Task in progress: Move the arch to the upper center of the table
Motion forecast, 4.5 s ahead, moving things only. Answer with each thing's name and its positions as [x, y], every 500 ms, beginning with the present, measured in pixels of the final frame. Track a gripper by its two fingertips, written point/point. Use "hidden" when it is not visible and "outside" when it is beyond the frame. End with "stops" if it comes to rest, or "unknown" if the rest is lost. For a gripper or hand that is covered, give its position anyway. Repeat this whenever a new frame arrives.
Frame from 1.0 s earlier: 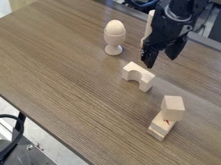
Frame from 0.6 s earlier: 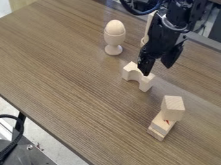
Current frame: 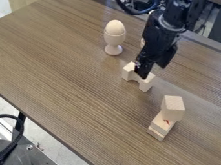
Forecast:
wooden arch block: [138, 76] [136, 77] [143, 74] [173, 68] [174, 74] [171, 68] [163, 64] [161, 63] [162, 65] [162, 65]
black robot gripper: [144, 79]/[163, 68] [134, 92]/[151, 80] [139, 88]/[157, 76] [165, 79]/[186, 69] [171, 86]/[189, 77] [169, 80]/[183, 69] [162, 76]/[175, 61] [158, 75]/[170, 54] [146, 74]/[161, 51] [132, 46]/[153, 22]

